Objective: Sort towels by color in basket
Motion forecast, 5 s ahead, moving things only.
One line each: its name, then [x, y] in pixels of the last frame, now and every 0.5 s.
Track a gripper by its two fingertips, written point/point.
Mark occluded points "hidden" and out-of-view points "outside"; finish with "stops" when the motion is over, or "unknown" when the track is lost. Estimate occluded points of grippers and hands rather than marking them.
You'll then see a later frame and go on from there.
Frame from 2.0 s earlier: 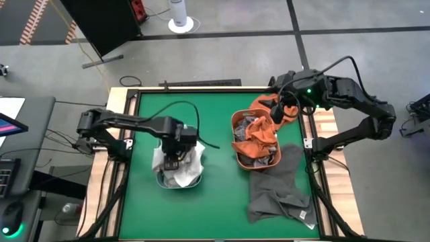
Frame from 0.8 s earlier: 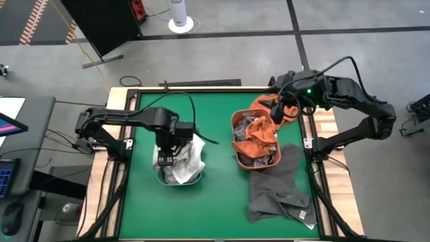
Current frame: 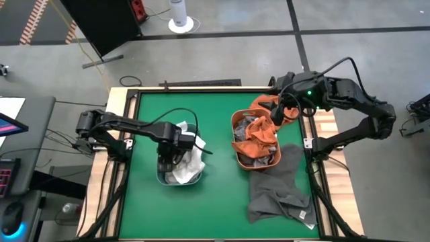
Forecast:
dark gray towel: [279, 190] [279, 190] [279, 190] [279, 190] [279, 190] [279, 190] [279, 190] [279, 190] [278, 188] [262, 171] [265, 136]
robot's left gripper: [165, 156]/[166, 161] [167, 160]/[168, 165] [164, 154]/[164, 159] [186, 136]/[186, 142] [181, 136]/[180, 143] [178, 136]/[176, 142] [169, 127]/[168, 134] [170, 116]/[170, 122] [169, 104]/[170, 110] [170, 100]/[172, 107] [166, 103]/[167, 109]
robot's right gripper: [258, 103]/[264, 92] [259, 103]/[264, 92] [259, 105]/[264, 94] [257, 154]/[258, 142] [257, 190]/[264, 182] [272, 208]/[281, 201] [286, 210]/[293, 204] [288, 197]/[290, 195] [272, 187]/[272, 187] [260, 141]/[260, 141] [304, 105]/[304, 105]

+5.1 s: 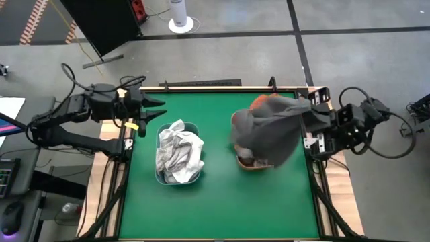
dark gray towel: [268, 129] [271, 132] [266, 138] [260, 145] [257, 149] [256, 147] [256, 147] [256, 147] [258, 146] [259, 145] [254, 128]
robot's left gripper: [165, 103]/[167, 110] [166, 104]/[168, 110] [168, 102]/[170, 109] [167, 103]/[169, 109] [168, 103]/[169, 109] [168, 104]/[169, 110] [175, 113]/[176, 120] [176, 116]/[177, 122] [167, 116]/[168, 122] [163, 114]/[164, 120] [164, 112]/[165, 119]
robot's right gripper: [305, 103]/[305, 103] [280, 88]/[281, 88] [246, 111]/[246, 111] [257, 136]/[257, 136] [253, 150]/[256, 148] [254, 146]/[261, 141] [260, 135]/[268, 130] [232, 139]/[237, 130] [233, 143]/[236, 133] [240, 132]/[240, 132] [247, 97]/[247, 97]

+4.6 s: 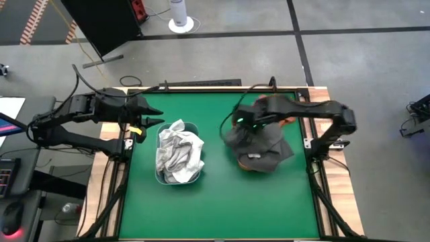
dark gray towel: [259, 145] [253, 124] [250, 108] [263, 117] [255, 110] [267, 120] [264, 127] [262, 134] [262, 138] stops
robot's right gripper: [246, 126]/[246, 126] [252, 88]/[252, 88] [270, 79]/[270, 79] [276, 77]/[276, 77] [273, 77]/[273, 76] [292, 106]/[292, 105] [285, 94]/[286, 93] [253, 123]/[253, 123] [255, 140]/[255, 140] [254, 150]/[254, 149] [255, 154]/[258, 146]

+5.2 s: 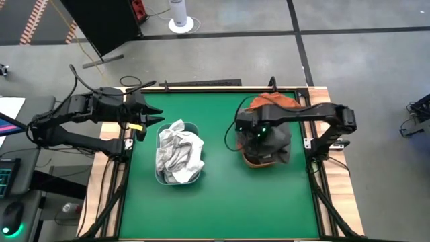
robot's right gripper: [255, 148]/[260, 139] [255, 125]/[261, 116] [256, 143]/[261, 136] [261, 139]/[266, 132] [274, 145]/[276, 136] [265, 153]/[267, 147] [264, 150]/[265, 144] [273, 136]/[277, 129] [268, 117]/[274, 111] [265, 117]/[271, 111] [264, 117]/[270, 110]

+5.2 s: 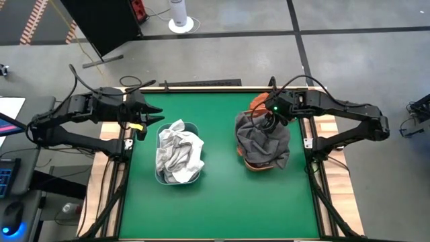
robot's left gripper: [163, 111]/[164, 117] [163, 111]/[164, 117] [163, 111]/[164, 117] [165, 120]/[165, 126] [176, 109]/[178, 114] [182, 110]/[185, 113] [170, 97]/[174, 101] [163, 101]/[167, 105] stops
robot's right gripper: [264, 117]/[270, 110] [264, 117]/[270, 110] [264, 117]/[270, 110] [264, 117]/[270, 110] [264, 116]/[269, 109] [279, 91]/[286, 86] [285, 95]/[292, 92] [280, 105]/[287, 102] [271, 96]/[277, 95] [262, 98]/[269, 96] [262, 101]/[264, 101]

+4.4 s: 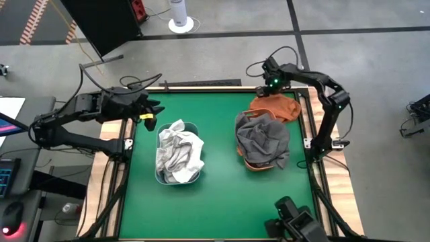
orange towel: [275, 109] [272, 106] [269, 102] [257, 101] [283, 121] [284, 133] [278, 132] [272, 131] stops
robot's left gripper: [161, 103]/[164, 107] [161, 103]/[164, 107] [161, 103]/[164, 107] [165, 97]/[168, 101] [171, 91]/[174, 94] [175, 89]/[178, 92] [174, 88]/[178, 91] [172, 91]/[176, 93] stops
robot's right gripper: [263, 96]/[270, 95] [261, 101]/[265, 100] [260, 88]/[261, 88] [261, 91]/[261, 90] [295, 107]/[294, 106] [283, 115]/[283, 115] [260, 126]/[260, 125] [253, 139]/[254, 136] [252, 128]/[254, 120] [278, 131]/[281, 122] [286, 141]/[290, 135]

